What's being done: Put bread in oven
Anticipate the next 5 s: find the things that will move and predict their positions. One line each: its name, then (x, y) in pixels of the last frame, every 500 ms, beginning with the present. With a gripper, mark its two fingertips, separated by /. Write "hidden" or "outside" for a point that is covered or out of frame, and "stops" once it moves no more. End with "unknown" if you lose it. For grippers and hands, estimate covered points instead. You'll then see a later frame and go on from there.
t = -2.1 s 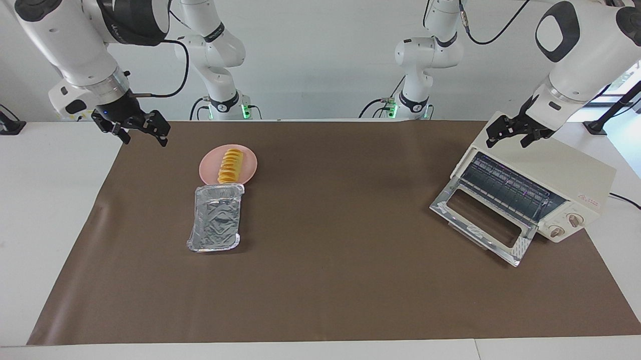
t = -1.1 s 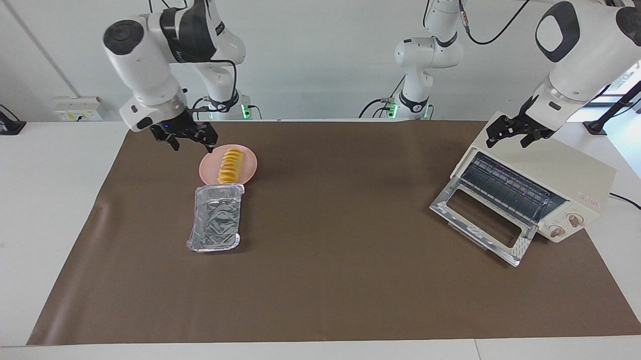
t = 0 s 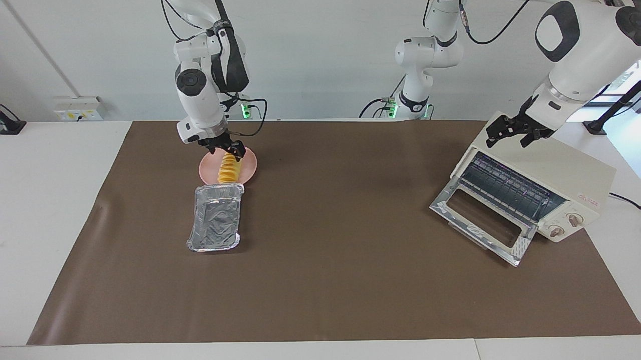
yellow ridged bread: (230, 166) (230, 166) (228, 165) (221, 162) (226, 188) (227, 213) (220, 216) (221, 219) (226, 218) stops
robot's right gripper: (218, 155)/(240, 162) (225, 163)/(237, 166) (229, 160)/(232, 161) (216, 162)/(218, 163) (227, 201)/(229, 201) (228, 206)/(231, 206) (215, 209)/(217, 209) (221, 211)/(223, 211) (211, 211)/(230, 212) (179, 212)/(206, 214) (188, 212)/(205, 214)

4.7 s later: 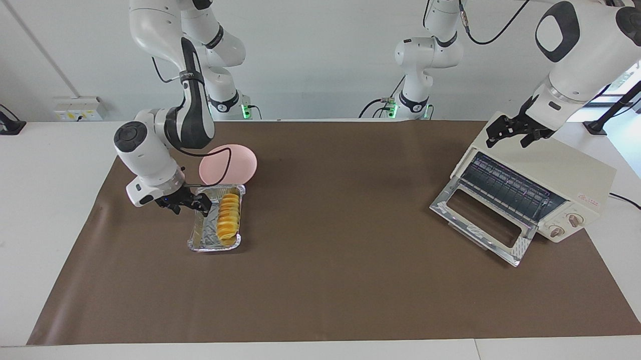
yellow ridged bread: (228, 217) (228, 217) (236, 222) (295, 210) (333, 205) (348, 210) (354, 215) (352, 218) stops
foil tray: (217, 218) (217, 218) (225, 222) (286, 210) (327, 205) (342, 210) (349, 214) (346, 217) stops
robot's left gripper: (492, 145)/(524, 144) (492, 145)/(524, 144) (492, 145)/(524, 144) (492, 145)/(524, 144) (492, 145)/(524, 144) (492, 145)/(524, 144) (492, 145)/(524, 144) (492, 145)/(524, 144) (488, 144)/(520, 144) (486, 147)/(519, 147) (398, 166)/(431, 166)
robot's right gripper: (182, 212)/(206, 215) (194, 214)/(200, 214) (204, 215)/(205, 215) (265, 204)/(266, 204) (316, 206)/(317, 206) (324, 211)/(325, 211) (324, 214)/(325, 214) (322, 216)/(323, 216) (313, 215)/(326, 213) (279, 211)/(308, 208) (207, 174)/(242, 172)

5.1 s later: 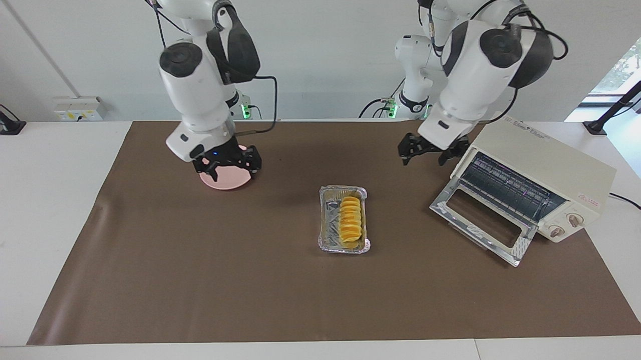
yellow ridged bread: (351, 220) (351, 220) (351, 220) (351, 220) (351, 220) (353, 219) (372, 216) (435, 213) (479, 208) (492, 207) (499, 203)
foil tray: (344, 219) (344, 219) (344, 219) (344, 219) (344, 219) (347, 218) (368, 217) (433, 216) (480, 214) (494, 211) (499, 207)
robot's left gripper: (369, 178)/(402, 178) (324, 203)/(354, 204) (311, 211)/(338, 212) (311, 213)/(333, 214) (315, 214)/(327, 214) (323, 214)/(324, 214) (354, 213)/(354, 213) (407, 220)/(408, 220) (451, 226)/(451, 226) (473, 226)/(473, 226) (483, 221)/(483, 220)
robot's right gripper: (181, 160)/(216, 158) (158, 148)/(192, 148) (146, 150)/(181, 151) stops

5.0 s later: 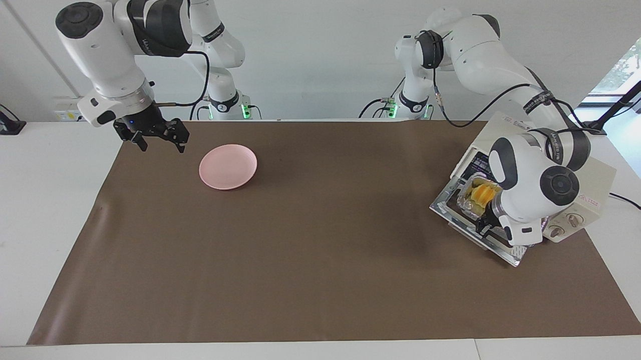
yellow ridged bread: (499, 203) (504, 197) (511, 191) (507, 188) stops
foil tray: (499, 207) (504, 201) (511, 195) (507, 192) stops
robot's left gripper: (483, 221)/(483, 220) (484, 216)/(484, 216) (495, 210)/(495, 209) (490, 207)/(490, 207) (489, 204)/(489, 204) (491, 199)/(492, 199) (493, 198)/(494, 198) (491, 198)/(492, 197) (487, 205)/(498, 193) (488, 211)/(508, 191) (497, 188)/(526, 174)

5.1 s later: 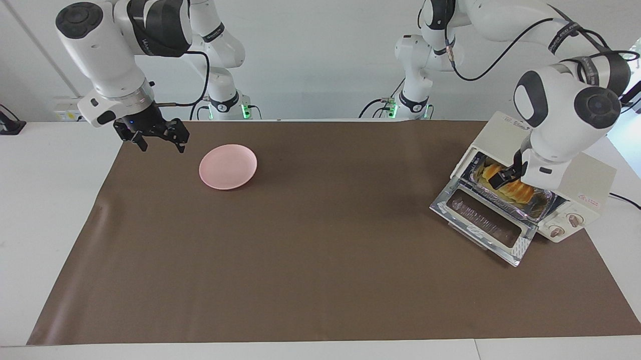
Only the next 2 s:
robot's left gripper: (499, 181)/(529, 169) (507, 145)/(540, 140) (490, 131)/(523, 130) (500, 120)/(533, 121) (501, 126)/(535, 129)

